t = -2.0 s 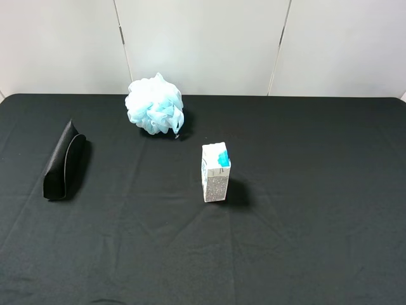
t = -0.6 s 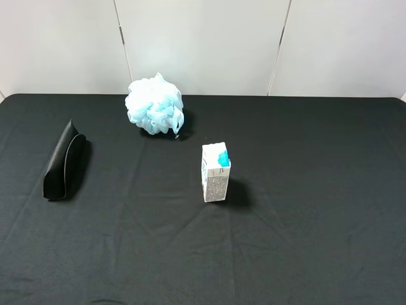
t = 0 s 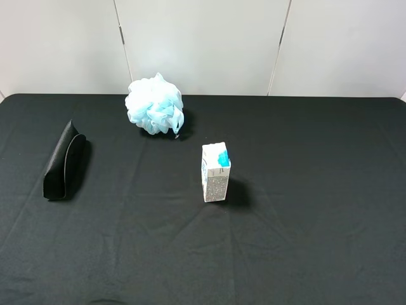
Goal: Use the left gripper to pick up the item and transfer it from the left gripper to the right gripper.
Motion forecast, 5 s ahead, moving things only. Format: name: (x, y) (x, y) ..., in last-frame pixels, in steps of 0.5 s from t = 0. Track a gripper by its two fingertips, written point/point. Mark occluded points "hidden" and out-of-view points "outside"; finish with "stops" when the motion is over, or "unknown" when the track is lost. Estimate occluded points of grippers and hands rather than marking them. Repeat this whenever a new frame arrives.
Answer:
black leather glasses case: (64, 163) (64, 163) (64, 163) (64, 163) (64, 163) (64, 163) (64, 163) (64, 163) (62, 162) (52, 157) (29, 146)
left gripper: outside outside (0, 174)/(27, 169) (9, 176)/(58, 173) (30, 186)/(85, 184) (33, 187)/(82, 185) (35, 188)/(80, 185) (39, 188)/(75, 186) (49, 185)/(64, 184) (42, 180)/(53, 179) (16, 170)/(29, 170)

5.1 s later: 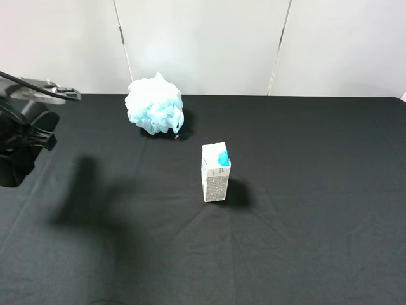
black leather glasses case: (25, 144) (20, 121) (53, 101) (109, 112) (149, 121) (175, 125) (178, 124) (178, 126) (181, 118) (185, 108) (188, 103)
left gripper: (11, 168)/(24, 168) (5, 145)/(18, 148) (35, 125)/(49, 132) (81, 135)/(92, 146) (109, 143)/(115, 158) (126, 147)/(131, 165) (128, 147)/(133, 165) (130, 147)/(133, 164) (136, 141)/(140, 158) (145, 134)/(150, 151) (152, 130)/(157, 147)
right gripper: outside outside outside outside outside outside (308, 156)/(347, 115) (233, 137)/(265, 91) (202, 133)/(231, 88) (180, 129)/(208, 85) (183, 120)/(201, 90)

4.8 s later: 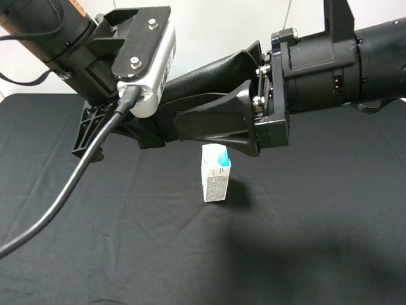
black leather glasses case: (188, 102) (188, 104) (191, 99) (194, 94) (195, 91) stops
left gripper: (152, 130)/(157, 147) (152, 130)/(157, 146) (156, 118)/(162, 150) (162, 102)/(168, 156) (166, 85)/(175, 158) (164, 78)/(174, 151) (133, 63)/(147, 134) (57, 42)/(83, 112) outside outside outside
right gripper: (175, 128)/(203, 84) (192, 111)/(199, 96) (191, 108)/(197, 95) (191, 105)/(198, 93) (193, 102)/(200, 90) stops

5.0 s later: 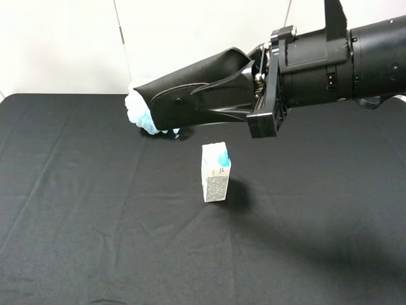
black leather glasses case: (196, 91) (198, 93) (201, 91) (214, 92) (252, 86) (291, 80) (313, 86) (332, 105) (339, 126) (335, 144) (329, 160)
right gripper: (192, 100)/(200, 90) (195, 102)/(203, 92) (197, 100)/(205, 91) (208, 102)/(217, 94) (242, 97)/(253, 90) (277, 91)/(291, 87) (301, 97)/(315, 93) (320, 114)/(333, 111) (327, 132)/(339, 130) (321, 140)/(341, 139) (310, 137)/(350, 139)

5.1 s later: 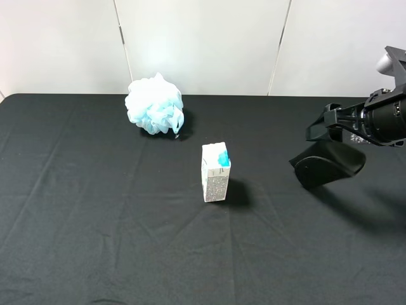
black leather glasses case: (327, 164) (300, 203) (287, 220) stops
right gripper: (307, 137)/(352, 139) (307, 136)/(352, 138) (309, 124)/(354, 125) (331, 122)/(377, 122) (360, 125)/(405, 125) outside outside outside outside outside outside

